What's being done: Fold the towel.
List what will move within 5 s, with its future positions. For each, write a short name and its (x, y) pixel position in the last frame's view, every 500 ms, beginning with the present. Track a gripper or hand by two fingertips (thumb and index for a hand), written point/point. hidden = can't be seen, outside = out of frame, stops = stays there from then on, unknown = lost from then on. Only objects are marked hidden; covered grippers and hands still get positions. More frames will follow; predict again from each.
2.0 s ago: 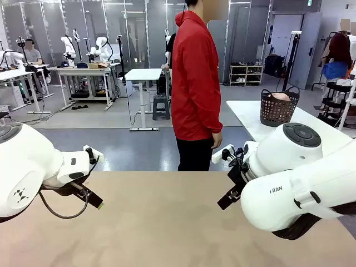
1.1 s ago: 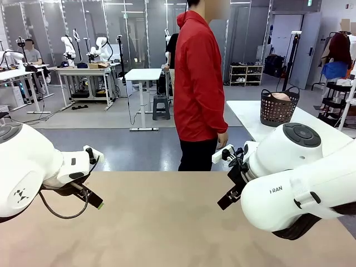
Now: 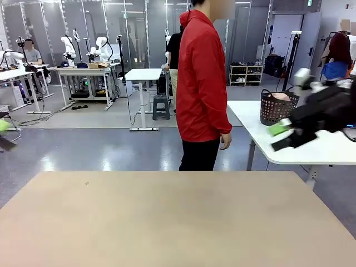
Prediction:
black perforated basket: (279, 108) (279, 108) (278, 108) (275, 106) (236, 111) (206, 126) (215, 142) (241, 158) (256, 164) (260, 164) (261, 165)
pink towel: (279, 106) (279, 106) (278, 105) (274, 104) (234, 107) (205, 121) (213, 137) (239, 154) (241, 148) (214, 113) (193, 119)
hand on the left: (229, 144)/(220, 150) (234, 138)/(225, 144) (267, 100)/(265, 106) (266, 100)/(269, 106) (224, 98)/(226, 105) (180, 97)/(186, 111) (196, 108)/(194, 122) (232, 131)/(227, 141) (231, 140)/(230, 147) (190, 101)/(191, 110) (168, 96)/(169, 105)
hand on the right: outside outside outside (216, 120)/(214, 125) (226, 92)/(234, 90) (205, 103)/(213, 107) (222, 115)/(232, 120) (259, 132)/(268, 134) (282, 145)/(288, 144) (288, 146)/(294, 147) (273, 144)/(277, 146)
robot's left gripper: outside/(10, 149) outside outside stops
robot's right gripper: (277, 150)/(276, 134) (348, 167)/outside (352, 168)/outside stops

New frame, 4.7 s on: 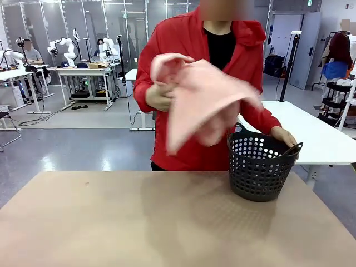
pink towel: (202, 99) (186, 132) (170, 164) (154, 197) (152, 194) (149, 190) (148, 180) (151, 175) stops
hand on the left: (174, 85)/(175, 95) (164, 103)/(165, 113) (154, 120)/(155, 131) (144, 138)/(145, 149) (118, 134)/(119, 145) (97, 127)/(99, 137) (85, 112)/(89, 120) (87, 108)/(91, 115) (89, 107)/(89, 113) (89, 107)/(85, 113) (83, 109)/(80, 116)
hand on the right: (290, 146)/(296, 148) (261, 143)/(264, 145) (231, 139)/(232, 143) (201, 135)/(200, 140) (198, 144)/(197, 150) (199, 137)/(199, 144) (208, 111)/(210, 117) (217, 106)/(216, 111) (223, 106)/(220, 112) (227, 107)/(223, 114) (228, 108)/(225, 116)
robot's left gripper: outside outside outside outside outside outside outside outside outside outside outside/(5, 77)
robot's right gripper: (353, 169)/outside (353, 169)/outside (353, 169)/outside (353, 169)/outside (353, 169)/outside (353, 169)/outside (353, 169)/outside (353, 169)/outside outside (353, 91)/outside (301, 79)/(310, 95)

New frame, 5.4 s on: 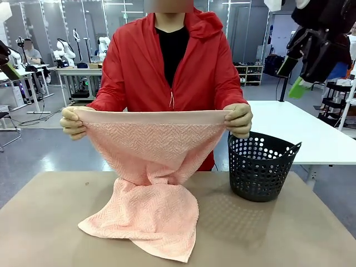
hand on the left: (83, 110)/(79, 118) (85, 110)/(81, 117) (85, 109)/(82, 116) (86, 106)/(83, 113) (87, 105)/(84, 111) (87, 103)/(84, 109) (86, 102)/(84, 107) (86, 103)/(83, 108) (84, 103)/(82, 108) (83, 103)/(81, 109) (96, 131)/(100, 138)
hand on the right: (229, 110)/(225, 117) (230, 109)/(227, 116) (230, 107)/(226, 115) (230, 106)/(227, 113) (230, 103)/(227, 110) (230, 101)/(227, 108) (230, 100)/(226, 106) (229, 100)/(226, 106) (229, 100)/(226, 106) (228, 100)/(225, 106) (218, 118)/(213, 126)
robot's left gripper: outside/(16, 80) outside/(17, 80) (32, 108)/(46, 87) (66, 105)/(75, 84) (78, 107)/(86, 87) (92, 115)/(98, 96) (96, 122)/(102, 104) (99, 121)/(100, 119) stops
robot's right gripper: (282, 78)/(290, 98) (283, 77)/(292, 97) (247, 85)/(256, 105) (228, 80)/(235, 100) (223, 80)/(228, 99) (212, 94)/(215, 113) (211, 105)/(214, 124) (211, 120)/(212, 126) (210, 122)/(210, 124) stops

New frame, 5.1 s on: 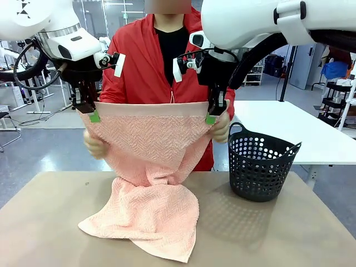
pink towel: (152, 172) (154, 170) (156, 168) (155, 168) (153, 168) (151, 169) (151, 169) (151, 169) (151, 166) (152, 154) (152, 142)
hand on the left: (99, 136)/(103, 144) (111, 149)/(116, 157) (124, 162)/(128, 169) (131, 167)/(134, 175) (135, 168)/(138, 175) (139, 168)/(141, 176) (144, 169)/(147, 177) (138, 164)/(140, 172) (111, 144)/(112, 153) (98, 116)/(97, 124) (84, 88)/(82, 95)
hand on the right: (216, 122)/(211, 130) (211, 137)/(206, 145) (207, 152)/(202, 161) (205, 160)/(201, 169) (205, 163)/(201, 171) (206, 166)/(201, 174) (205, 168)/(200, 176) (207, 164)/(202, 172) (214, 146)/(211, 154) (220, 118)/(217, 126) (226, 90)/(224, 97)

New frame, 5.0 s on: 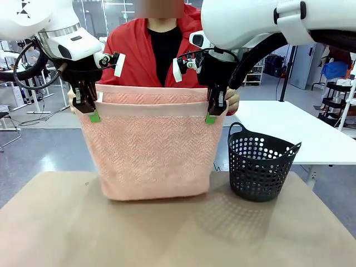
pink towel: (152, 142) (153, 156) (154, 156) (154, 156) (154, 155) (154, 154) stops
hand on the left: (84, 88)/(82, 95) (77, 98)/(70, 115) (77, 100)/(81, 110) (77, 99)/(81, 109) (81, 97)/(83, 106) (84, 94)/(84, 103) (84, 94)/(84, 102) stops
hand on the right: (226, 90)/(224, 97) (226, 98)/(236, 117) (226, 101)/(223, 110) (226, 101)/(223, 110) (226, 97)/(220, 105) (225, 94)/(218, 101) (225, 93)/(218, 100) (224, 92)/(217, 99) (225, 91)/(217, 98) stops
robot's left gripper: (97, 121)/(97, 120) (97, 121)/(97, 120) (97, 121)/(97, 120) (97, 122)/(98, 118) (90, 116)/(95, 101) (77, 87)/(83, 63) (77, 91)/(83, 65) (88, 101)/(94, 78) (94, 115)/(101, 95) (97, 115)/(98, 113) (98, 116)/(99, 114)
robot's right gripper: (209, 123)/(209, 123) (209, 123)/(209, 123) (209, 123)/(209, 123) (209, 122)/(209, 124) (211, 103)/(213, 120) (219, 67)/(222, 91) (220, 71)/(223, 97) (213, 74)/(216, 98) (204, 86)/(208, 107) (204, 105)/(205, 114) (205, 106)/(206, 111)

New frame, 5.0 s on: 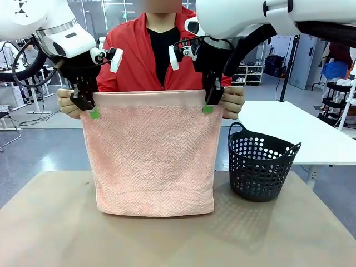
pink towel: (152, 152) (153, 152) (153, 152) (152, 146) (151, 139) (150, 128) (150, 114) (150, 113) (149, 123) (149, 130) (149, 130)
hand on the left: (82, 93)/(82, 101) (86, 109)/(88, 117) (90, 125)/(94, 133) (97, 146)/(101, 154) (104, 167)/(108, 175) (104, 145)/(106, 154) (98, 95)/(96, 103) (90, 79)/(88, 88) (80, 89)/(74, 100) (73, 98)/(68, 111) (75, 100)/(81, 110)
hand on the right: (225, 90)/(219, 96) (221, 109)/(216, 117) (217, 129)/(214, 137) (213, 142)/(209, 151) (209, 155)/(204, 164) (210, 134)/(207, 143) (216, 90)/(216, 99) (219, 79)/(222, 87) (221, 87)/(225, 99) (223, 92)/(221, 104) (222, 92)/(215, 100)

